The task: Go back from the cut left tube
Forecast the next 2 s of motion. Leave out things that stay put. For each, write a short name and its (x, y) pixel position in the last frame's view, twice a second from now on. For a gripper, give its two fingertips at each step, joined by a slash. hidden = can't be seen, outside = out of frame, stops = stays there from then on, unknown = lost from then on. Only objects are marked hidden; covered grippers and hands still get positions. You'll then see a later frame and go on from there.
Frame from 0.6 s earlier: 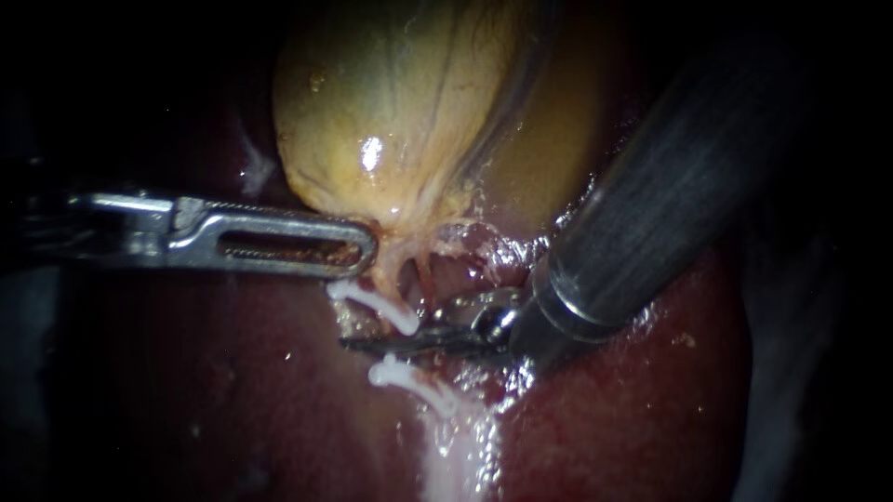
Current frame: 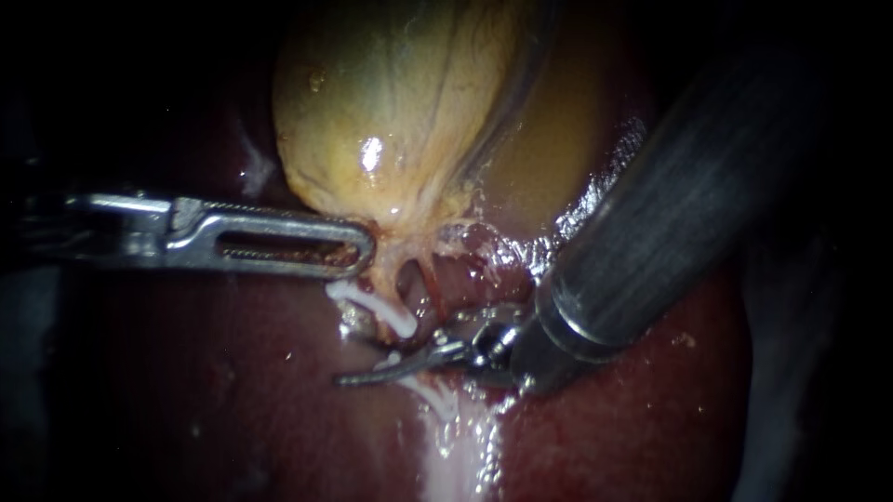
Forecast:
right gripper: (350, 336)/(332, 381) (377, 352)/(367, 408) (458, 326)/(462, 397) (518, 280)/(527, 358) (534, 258)/(546, 337)

